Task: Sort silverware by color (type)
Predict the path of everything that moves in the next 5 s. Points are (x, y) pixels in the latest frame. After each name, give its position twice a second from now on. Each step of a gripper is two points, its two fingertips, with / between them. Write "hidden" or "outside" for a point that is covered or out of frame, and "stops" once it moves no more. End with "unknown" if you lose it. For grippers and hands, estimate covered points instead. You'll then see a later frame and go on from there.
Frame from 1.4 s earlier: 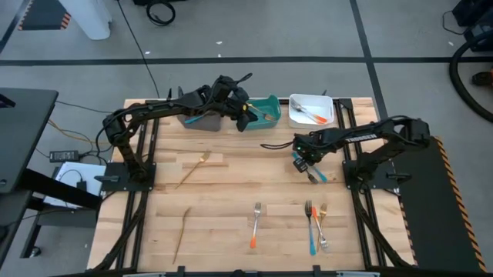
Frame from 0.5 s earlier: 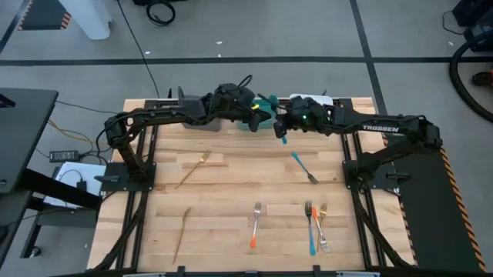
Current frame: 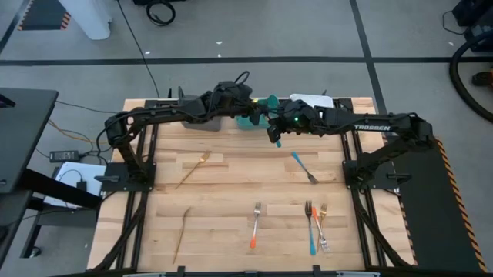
black fork with blue handle: (271, 124) (249, 111) (227, 97) (212, 95) (205, 112) (203, 116) hidden (203, 116) (203, 116) hidden hidden
gold fork: (193, 169) (193, 169) (193, 169) (193, 169) (193, 169) (193, 169) (193, 169) (193, 169) (197, 166) (213, 147) (230, 128)
robot's left gripper: (266, 106)/(268, 108) (267, 106)/(267, 106) (234, 95)/(234, 95) (202, 86)/(202, 86) (204, 94)/(205, 96) (200, 107)/(202, 110) (197, 148)/(199, 150) (195, 159)/(197, 162) (196, 159)/(198, 162) (194, 165)/(196, 167) (222, 146)/(222, 147)
robot's right gripper: (270, 122)/(270, 122) (267, 123)/(268, 122) (269, 121)/(272, 119) (270, 120)/(273, 118) (272, 123)/(275, 121) (274, 129)/(276, 127) (274, 132)/(277, 129) (274, 133)/(276, 130) (274, 133)/(276, 130) (275, 131)/(277, 129) (269, 130)/(270, 128)

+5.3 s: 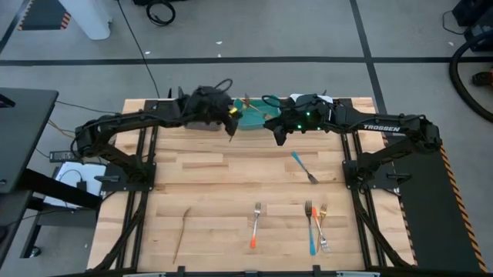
gold fork: (240, 117) (243, 114) (250, 108) (260, 98) hidden hidden (252, 114) stops
robot's left gripper: (242, 114)/(242, 115) (248, 109)/(248, 109) (247, 108)/(248, 108) (235, 97)/(237, 99) (225, 104)/(227, 106) (224, 107)/(226, 109) (223, 109)/(225, 111) (218, 121)/(220, 123) (221, 122)/(223, 125) stops
robot's right gripper: (264, 125)/(266, 122) (255, 102)/(258, 98) (250, 95)/(252, 93) (259, 83)/(259, 83) (263, 93)/(263, 92) (259, 101)/(260, 99) (261, 94)/(263, 89) (281, 101)/(284, 96) (299, 147)/(302, 144) (303, 165)/(306, 162) (302, 169)/(305, 166)

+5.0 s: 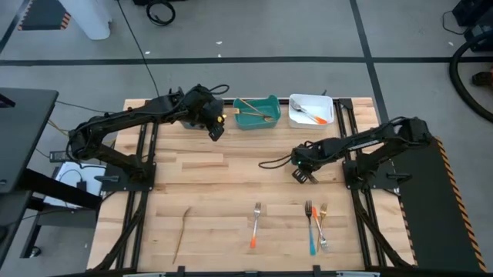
black fork with blue handle: (305, 168) (287, 144) (269, 120) (256, 106) (249, 107) (241, 108) (218, 111) (204, 113) stops
robot's left gripper: (222, 122)/(224, 124) (222, 122)/(224, 124) (233, 110)/(235, 112) (242, 98)/(244, 100) (242, 99)/(244, 100) (239, 96)/(239, 96) (203, 91)/(203, 91) (199, 105)/(200, 107) (195, 121)/(197, 124) (206, 146)/(207, 150) (218, 160)/(220, 164)
robot's right gripper: (302, 169)/(305, 166) (303, 169)/(303, 168) (269, 128)/(269, 128) (250, 102)/(250, 102) (243, 108)/(243, 108) (245, 104)/(246, 103) (253, 108)/(255, 106) (254, 110)/(256, 108) (272, 128)/(273, 127) (292, 188)/(294, 188) (311, 221)/(313, 220)

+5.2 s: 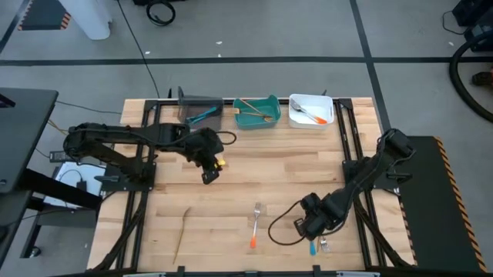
silver fork with orange handle: (320, 229) (320, 230) (320, 230) (319, 230) (318, 231) hidden (302, 178) (309, 115) (308, 103) (309, 114) (309, 115)
robot's left gripper: (220, 166)/(222, 169) (219, 176)/(220, 180) (219, 176)/(220, 180) (219, 176)/(221, 180) (219, 175)/(221, 179) (222, 168)/(224, 172) (237, 147)/(239, 150) (232, 123)/(234, 126) (227, 113)/(229, 116) (223, 105)/(225, 109) (205, 129)/(207, 132)
robot's right gripper: (314, 225)/(316, 224) (316, 223)/(318, 222) (315, 225)/(317, 224) (314, 227)/(318, 224) (316, 228)/(317, 227) (318, 216)/(318, 215) (300, 172)/(300, 172) (315, 103)/(315, 103) (306, 96)/(306, 96) (308, 108)/(310, 106) (314, 101)/(317, 98)

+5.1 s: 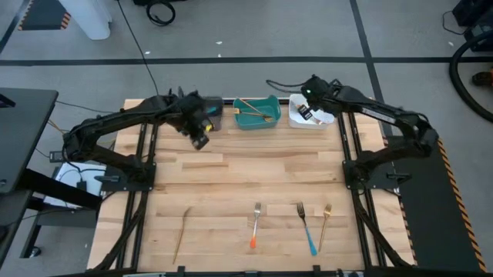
gold fork: (182, 234) (182, 234) (182, 234) (182, 234) (182, 233) (187, 222) (220, 169) (227, 103) (231, 86) (248, 82) (250, 86)
robot's left gripper: (201, 135)/(203, 138) (188, 170)/(191, 173) (178, 202)/(183, 204) (179, 219)/(184, 220) (181, 220)/(185, 221) (192, 215)/(192, 215) (225, 159)/(226, 159) (227, 91)/(228, 92) (234, 77)/(234, 77) (247, 72)/(247, 73) (252, 78)/(252, 79)
robot's right gripper: (313, 99)/(316, 97) (314, 101)/(318, 100) (319, 111)/(322, 109) (319, 112)/(322, 109) (318, 113)/(321, 110) (316, 116)/(319, 113) (309, 113)/(312, 111) (301, 102)/(304, 100) (284, 94)/(287, 91) (261, 88)/(263, 84) (251, 93)/(252, 89)

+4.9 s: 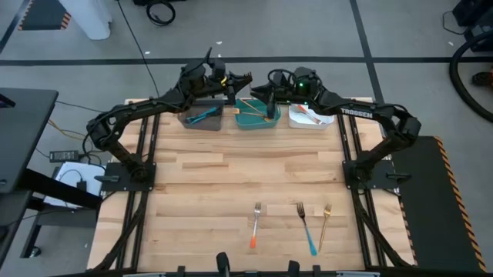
gold fork: (250, 86) (250, 87) (250, 89) (251, 90) (256, 89) (259, 100) (256, 111) stops
robot's left gripper: (252, 78)/(252, 79) (252, 80)/(252, 81) (252, 83)/(252, 83) (253, 85)/(254, 85) (247, 77)/(248, 78) (234, 64)/(235, 65) (234, 70)/(235, 71) (239, 89)/(240, 91) (244, 96)/(245, 99) (249, 108)/(250, 110) (253, 121)/(254, 123)
robot's right gripper: (251, 93)/(252, 90) (254, 86)/(255, 82) (252, 89)/(253, 85) (247, 91)/(248, 88) (254, 82)/(255, 82) (256, 97)/(257, 96) (256, 104)/(258, 100) (280, 107)/(283, 103) (313, 151)/(318, 148) (306, 194)/(311, 193) (305, 221)/(310, 219)

